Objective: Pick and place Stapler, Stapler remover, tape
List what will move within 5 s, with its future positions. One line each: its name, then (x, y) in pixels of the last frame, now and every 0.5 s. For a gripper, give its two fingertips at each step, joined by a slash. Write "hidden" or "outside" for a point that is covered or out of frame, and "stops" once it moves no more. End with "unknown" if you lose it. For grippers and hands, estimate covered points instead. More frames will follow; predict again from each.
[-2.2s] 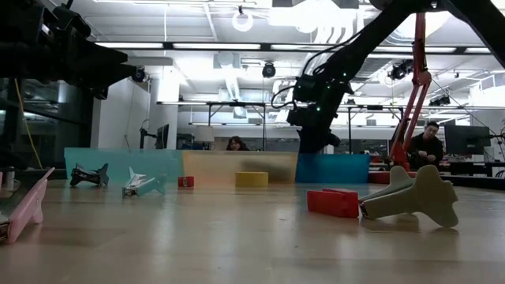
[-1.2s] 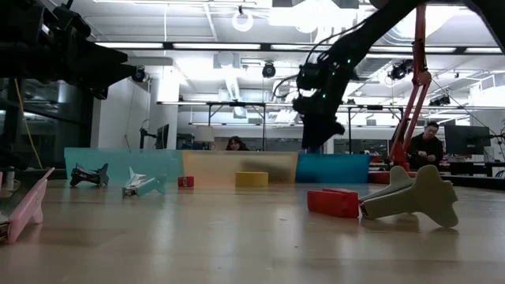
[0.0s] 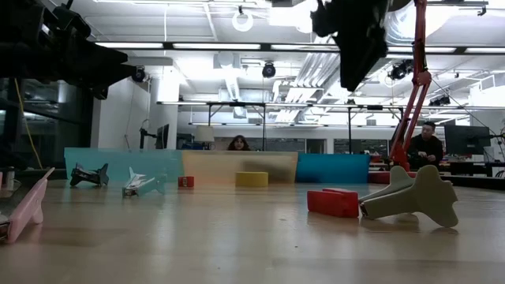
purple tape roll: hidden hidden hidden hidden hidden hidden hidden hidden (403, 131) (344, 135) (330, 134)
robot's right gripper: (346, 89)/(351, 91) (426, 112)/(432, 116) outside outside outside outside outside outside (401, 133)/(402, 134) (347, 136)/(348, 137) (335, 131)/(336, 131)

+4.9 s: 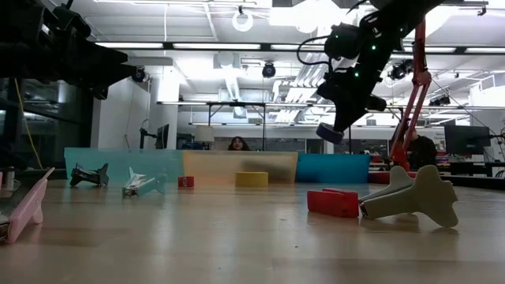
purple tape roll: (330, 133) (333, 138) (327, 154) (332, 164) hidden hidden hidden hidden hidden hidden hidden
robot's right gripper: (336, 132)/(337, 132) (338, 138)/(339, 138) (332, 153)/(333, 153) (336, 167)/(338, 167) (337, 168)/(340, 168) (330, 159)/(337, 160) (305, 136)/(311, 138) (278, 131)/(279, 133) (257, 144)/(257, 145) (252, 161)/(251, 162) (256, 170)/(254, 170)

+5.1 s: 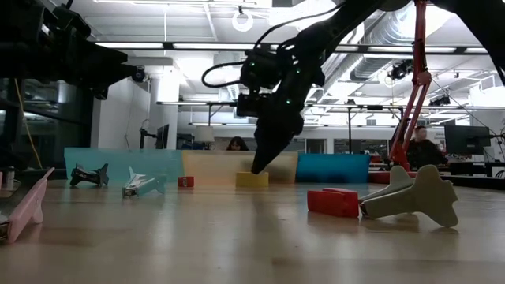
yellow tape roll: (252, 179) (265, 176) (278, 172) (296, 157) (316, 140) (328, 142) (333, 152) (337, 155) hidden hidden hidden
robot's right gripper: (256, 173)/(254, 173) (259, 181)/(258, 180) (271, 179)/(271, 179) (312, 138)/(312, 137) (318, 134)/(319, 134) (323, 145)/(324, 145) (326, 157)/(327, 157) (327, 157)/(329, 157) (327, 154)/(331, 154) (325, 117)/(327, 119) (345, 97)/(342, 103)

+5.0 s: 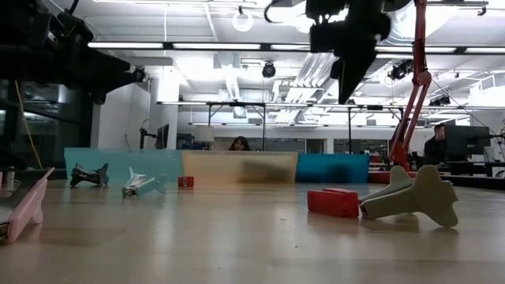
beige staple remover: (412, 197) (412, 197) (412, 197) (415, 197) (422, 197) (422, 197) (421, 196) (416, 196) (409, 195) (386, 172) (316, 123)
robot's left gripper: (136, 79)/(128, 69) (132, 79)/(123, 66) (128, 76)/(117, 62) (129, 77)/(117, 62) (129, 77)/(117, 63) (129, 78)/(117, 63) (129, 78)/(118, 64) (129, 78)/(118, 64) (129, 79)/(119, 65) (131, 76)/(120, 64) (137, 92)/(130, 85)
robot's right gripper: (345, 97)/(342, 103) (354, 81)/(341, 98) (368, 74)/(341, 105) (409, 144)/(379, 160) (430, 178)/(394, 186) (455, 205)/(401, 200) (464, 208)/(398, 193) (448, 205)/(400, 192) (434, 200)/(411, 194) (437, 188)/(420, 184) (322, 125)/(319, 120)

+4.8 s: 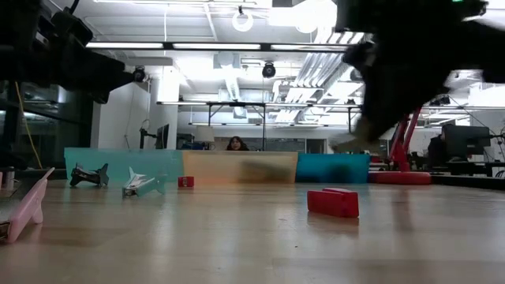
beige staple remover: (359, 139) (252, 99) (221, 84) (210, 95) stops
robot's left gripper: (134, 82)/(124, 72) (142, 96)/(135, 91) (153, 82)/(145, 78) (169, 89)/(161, 86) (194, 92)/(189, 90) (211, 96)/(206, 93) (211, 98)/(207, 96) stops
robot's right gripper: (371, 141)/(363, 136) (261, 103)/(262, 100) (228, 87)/(229, 86) (216, 98)/(218, 97) stops

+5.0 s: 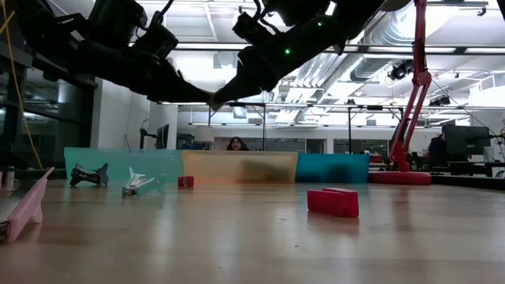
beige staple remover: (209, 95) (208, 96) (195, 108) (181, 119) (168, 130) (150, 151) (142, 160) hidden hidden hidden hidden
robot's left gripper: (210, 98)/(209, 98) (210, 99)/(209, 98) (206, 109)/(206, 109) (187, 117)/(190, 119) (165, 130)/(170, 131) (149, 151)/(155, 151) (146, 156)/(155, 154) (145, 155)/(158, 152) (151, 146)/(164, 142) (152, 118)/(161, 111) (139, 107)/(147, 98)
robot's right gripper: (216, 100)/(218, 99) (215, 101)/(219, 99) (231, 113)/(235, 110) (253, 125)/(258, 122) (253, 125)/(258, 122) (253, 125)/(258, 122) (252, 124)/(257, 122) (252, 124)/(257, 122) stops

